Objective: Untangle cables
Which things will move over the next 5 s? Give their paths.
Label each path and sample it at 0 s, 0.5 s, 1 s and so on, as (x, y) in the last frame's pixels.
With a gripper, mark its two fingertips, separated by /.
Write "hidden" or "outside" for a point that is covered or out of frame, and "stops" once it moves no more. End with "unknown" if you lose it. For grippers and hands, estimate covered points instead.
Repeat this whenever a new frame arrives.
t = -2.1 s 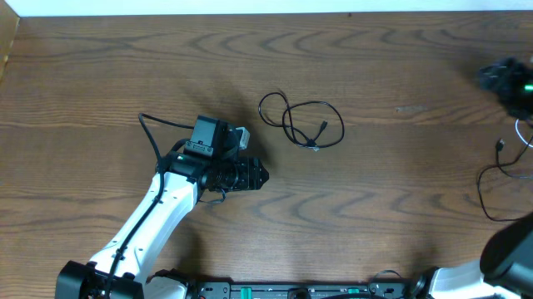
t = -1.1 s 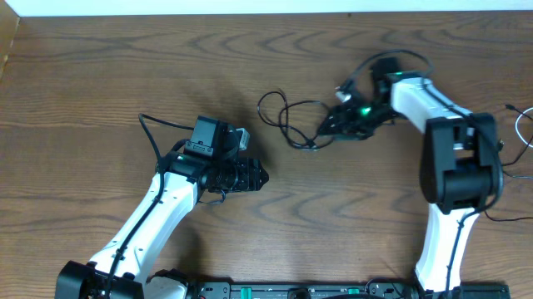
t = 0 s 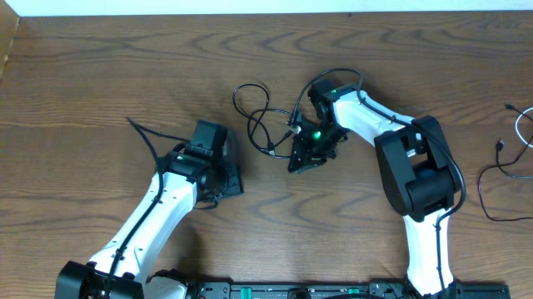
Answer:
black USB cable: (266, 125) (266, 125) (266, 125) (266, 127) (265, 137) (263, 148) (263, 156) (266, 158) stops
robot's left gripper: (225, 187)/(243, 184) (203, 187)/(225, 179) (199, 191)/(220, 182) (198, 192)/(220, 183) (198, 192)/(220, 183) (222, 173)/(243, 167) (241, 164)/(267, 161) (240, 171)/(267, 167) (259, 180)/(286, 187) (228, 176)/(262, 175) (207, 163)/(240, 153)
robot's right gripper: (291, 171)/(296, 171) (292, 131)/(306, 127) (253, 150)/(266, 139) (262, 151)/(262, 151) (275, 147)/(275, 147) (272, 132)/(272, 132) (253, 134)/(253, 134) (247, 109)/(247, 109) (259, 98)/(259, 98) (321, 113)/(341, 111) (311, 128)/(326, 128)

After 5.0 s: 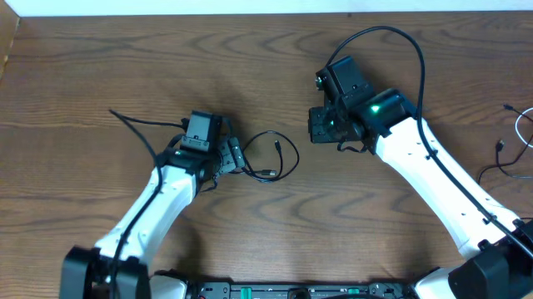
black USB cable: (268, 159) (269, 159) (263, 153) (260, 151) (258, 153) (255, 157) (243, 174) (256, 173) (271, 169) (274, 169) (276, 168)
robot's left gripper: (207, 163)/(240, 153) (234, 152)/(235, 152) (255, 134)/(256, 134) (257, 132)/(258, 133) (257, 132)/(258, 133) (256, 133)/(258, 133) (251, 149)/(252, 149) (244, 172)/(245, 172) (242, 190)/(243, 189) (243, 191)/(245, 191) (279, 180)/(280, 181)
robot's right gripper: (311, 128)/(326, 128) (312, 133)/(326, 132) (291, 145)/(307, 145) (268, 164)/(287, 165) (247, 170)/(264, 179) (252, 177)/(253, 178) (256, 178)/(256, 178) (296, 152)/(296, 152) (320, 155)/(320, 155) (306, 169)/(324, 175) (297, 178)/(311, 185)

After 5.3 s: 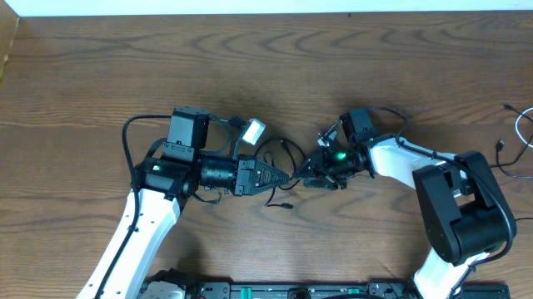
black USB cable: (277, 168) (277, 168) (275, 166) (273, 167) (274, 185) (336, 172) (414, 150) (485, 141) (509, 155) (505, 142) (505, 143)
robot's left gripper: (285, 181)/(286, 181) (286, 179)/(287, 180) (286, 179)/(287, 180) (286, 179)/(286, 180) (266, 183)/(274, 185) (254, 184)/(265, 186) stops
robot's right gripper: (294, 176)/(303, 183) (290, 175)/(296, 183) (283, 179)/(286, 183) (283, 181)/(283, 181) (288, 176)/(288, 176) (352, 114)/(352, 114) (457, 44)/(457, 44) outside outside outside (512, 109)/outside

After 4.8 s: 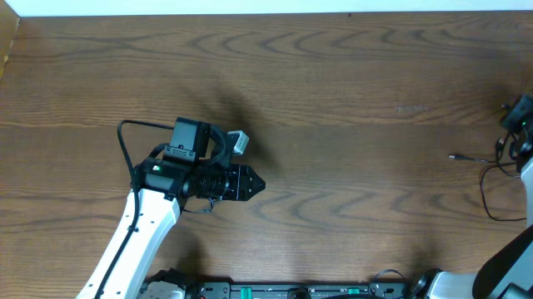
robot's left gripper: (253, 184)/(265, 185) (253, 183)/(265, 185) (253, 182)/(265, 184) (251, 168)/(264, 171) (211, 163)/(229, 162) (200, 203)/(204, 203) (201, 209)/(203, 209) (201, 209)/(202, 209) (179, 209)/(220, 209) (167, 210)/(208, 207) (166, 210)/(208, 207)
robot's right gripper: (521, 104)/outside (502, 112)/(523, 124) (471, 99)/(489, 111) (382, 96)/(402, 99) (335, 128)/(367, 123) (357, 176)/(380, 176) (375, 196)/(375, 196) (376, 199)/(376, 199) (392, 170)/(413, 171) (397, 183)/(446, 186) (397, 183)/(447, 186)

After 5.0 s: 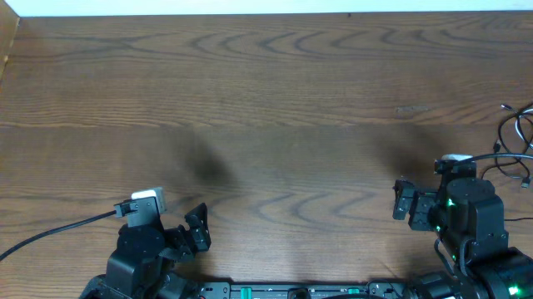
robot's right gripper: (397, 183)/(447, 186) (398, 187)/(447, 190) (399, 177)/(446, 181) (410, 166)/(456, 168) (401, 160)/(448, 158) (401, 165)/(446, 166) (396, 167)/(442, 165) stops

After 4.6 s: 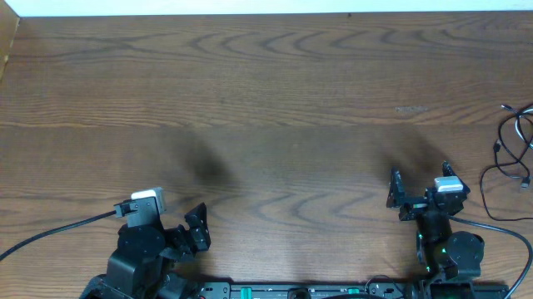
robot's left gripper: (165, 210)/(208, 207) (158, 209)/(200, 202) (156, 179)/(198, 174) (153, 168)/(193, 165) (158, 163)/(202, 167) (164, 168)/(206, 173) (164, 168)/(206, 173) (170, 168)/(212, 175) stops

